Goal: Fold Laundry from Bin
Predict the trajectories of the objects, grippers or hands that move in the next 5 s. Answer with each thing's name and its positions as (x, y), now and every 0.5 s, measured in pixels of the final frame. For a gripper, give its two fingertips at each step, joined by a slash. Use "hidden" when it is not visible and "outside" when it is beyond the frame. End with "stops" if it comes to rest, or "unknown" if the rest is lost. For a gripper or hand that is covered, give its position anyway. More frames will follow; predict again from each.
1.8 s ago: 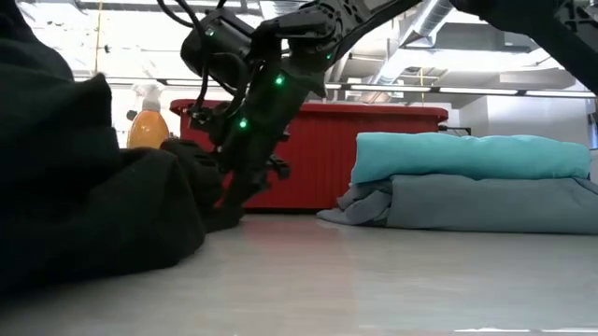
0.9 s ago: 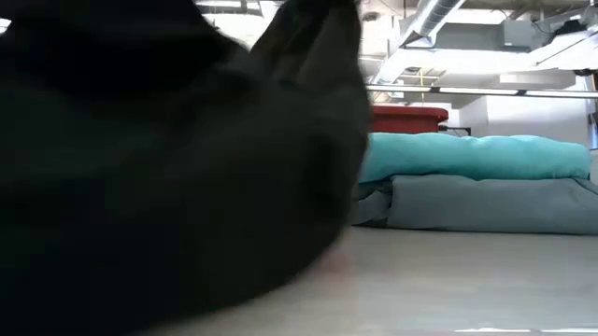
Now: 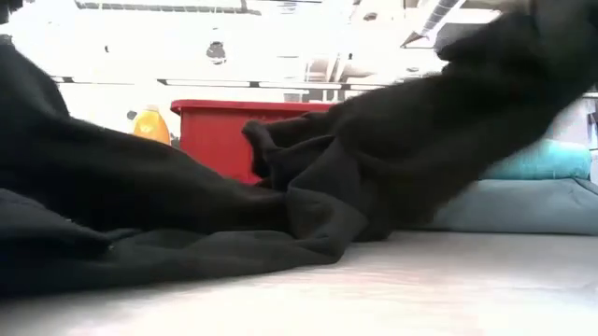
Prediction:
black T-shirt: (257, 182) (285, 201) (285, 201) (285, 201) (283, 202) (282, 203) (280, 203) (280, 203) (281, 202) (278, 187) (272, 163)
left gripper: outside outside outside outside outside outside outside (280, 9)/(285, 0) (257, 85)/(288, 63) (253, 110)/(287, 90) (273, 69)/(284, 63)
right gripper: (556, 61)/(565, 61) (577, 238)/(587, 238) (589, 238)/(593, 238) (596, 238)/(596, 238) (587, 239)/(591, 239) (577, 240)/(584, 240) (570, 241)/(579, 241) (569, 239)/(578, 239) (560, 231)/(570, 231) outside outside

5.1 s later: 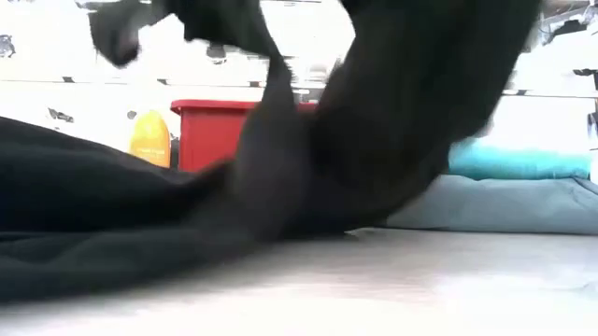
black T-shirt: (271, 159) (290, 170) (308, 180) (327, 191) (327, 192) (327, 194) (327, 194) (327, 190) (324, 170) (319, 156) (300, 164)
left gripper: (277, 61)/(283, 58) outside outside outside outside outside outside (267, 30)/(262, 0) outside outside outside

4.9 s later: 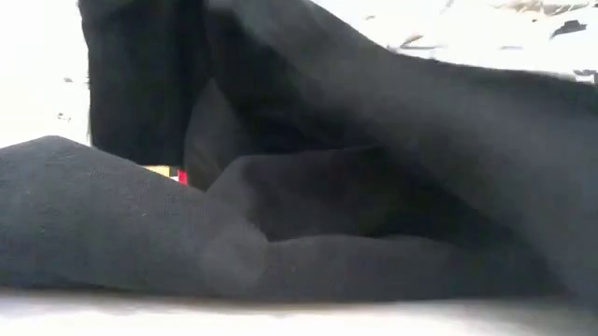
black T-shirt: (304, 163) (283, 169) (267, 174) (274, 175) (280, 152) (276, 117) (276, 88) (280, 66) (304, 72) (305, 91) (299, 142)

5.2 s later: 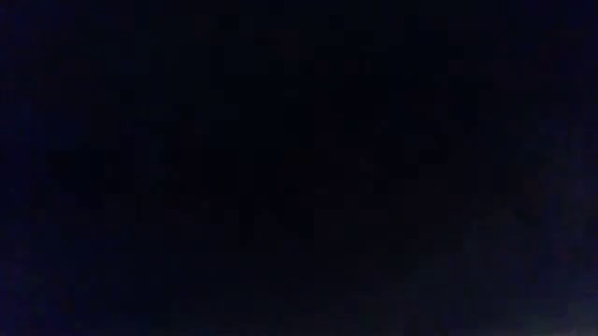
black T-shirt: (299, 168) (303, 189) (307, 210) (304, 228) (304, 233) (308, 238) (304, 233) (304, 231) (305, 223) (312, 193) (322, 149)
left gripper: outside outside outside (0, 187)/(7, 185) (5, 198)/(14, 194) (0, 205)/(37, 196) (5, 215)/(39, 205) (12, 212)/(32, 206) (25, 195)/(33, 192) (59, 120)/(65, 116) (92, 28)/(97, 24)

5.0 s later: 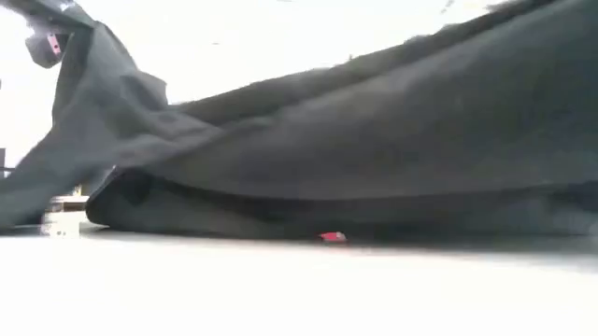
black T-shirt: (322, 149) (318, 135) (318, 107) (318, 79) (315, 96) (324, 102) (326, 95) (319, 91) (312, 87) (308, 84) (285, 65)

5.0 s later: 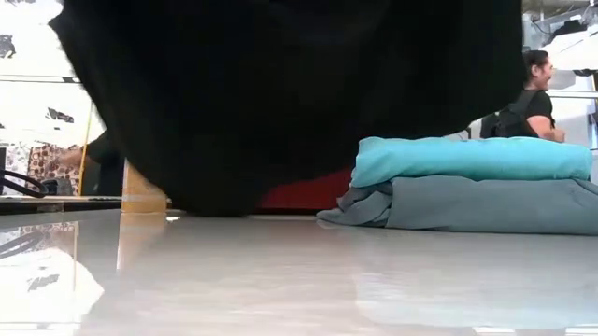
black T-shirt: (285, 65) (280, 121) (299, 140) (313, 145) (318, 149) (308, 159) (299, 168) stops

